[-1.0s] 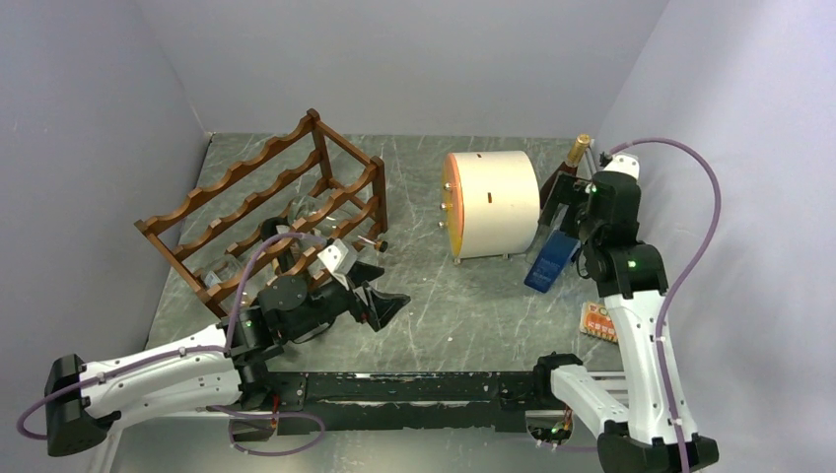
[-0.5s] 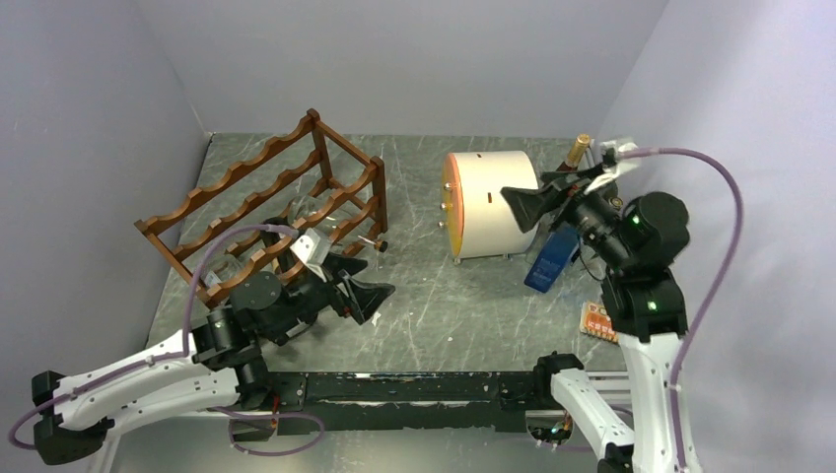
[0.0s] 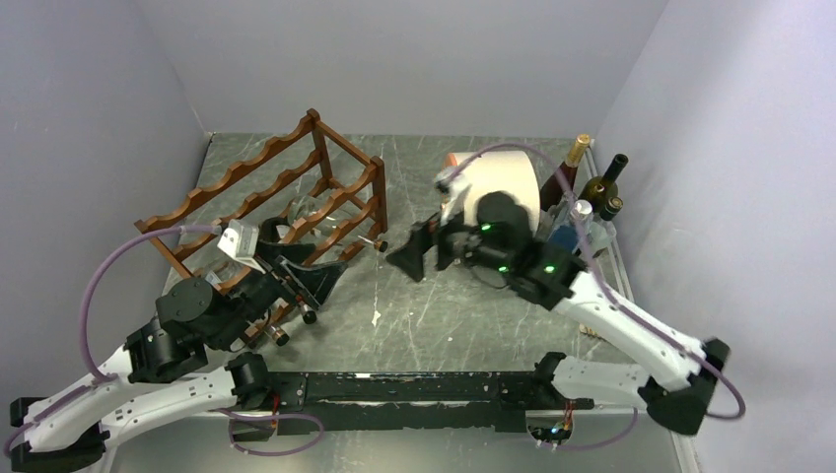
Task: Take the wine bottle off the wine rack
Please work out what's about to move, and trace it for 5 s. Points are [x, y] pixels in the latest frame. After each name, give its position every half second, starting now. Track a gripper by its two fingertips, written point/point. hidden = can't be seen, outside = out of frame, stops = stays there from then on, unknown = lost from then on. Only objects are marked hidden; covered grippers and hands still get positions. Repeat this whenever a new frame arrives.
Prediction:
dark green wine bottle: [289, 267] [289, 267] [289, 267] [288, 266] [285, 264] [286, 264] [305, 271] [317, 283] [337, 291] [375, 294] [413, 282]
robot's left gripper: [316, 244]/[346, 261] [303, 245]/[332, 260] [298, 247]/[326, 260] [294, 251]/[320, 262] [295, 252]/[321, 263] [297, 253]/[324, 264] [301, 254]/[328, 264] [310, 253]/[338, 264] [317, 251]/[346, 263] [354, 252]/[385, 272] [405, 278]/[419, 319]
robot's right gripper: [388, 255]/[417, 232] [334, 293]/[367, 274] [304, 313]/[330, 302] [288, 316]/[306, 311] [289, 313]/[296, 312] [296, 314]/[302, 313] [318, 316]/[324, 316] [327, 333]/[334, 332] [359, 341]/[365, 339] [402, 343]/[409, 341] [439, 329]/[448, 325]

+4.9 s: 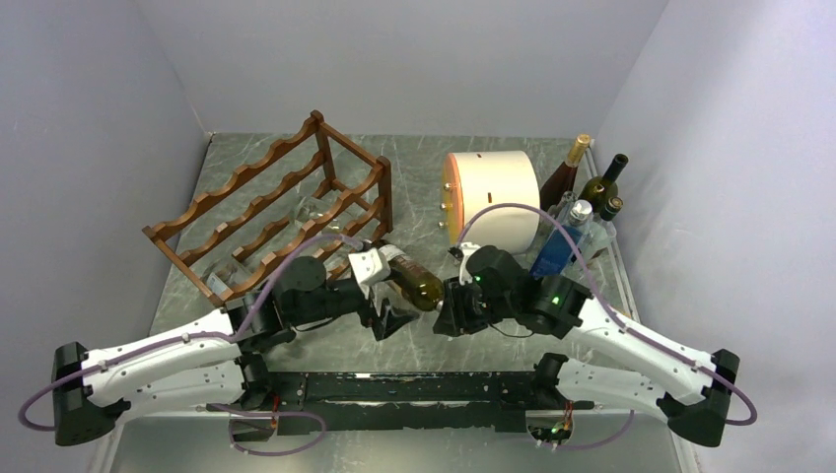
dark green wine bottle: [411, 280] [421, 301] [424, 309] [417, 304] [410, 304] [407, 306] [455, 278] [509, 262] stops
robot's left gripper: [403, 275]/[419, 314] [424, 287]/[427, 331] [437, 299]/[437, 329] [416, 287]/[429, 318] [408, 287]/[427, 314] [405, 289]/[425, 315] [404, 271]/[432, 299] [399, 273]/[427, 300] [386, 264]/[418, 288] [381, 262]/[415, 284] [351, 203]/[386, 217]
robot's right gripper: [436, 328]/[445, 325] [460, 347]/[469, 343] [462, 350]/[470, 344] [437, 304]/[467, 291] [420, 278]/[443, 273] [423, 273]/[431, 272] [461, 247]/[472, 246] [515, 229]/[527, 232] [520, 229]/[532, 231] [509, 229]/[531, 233] [497, 214]/[541, 219]

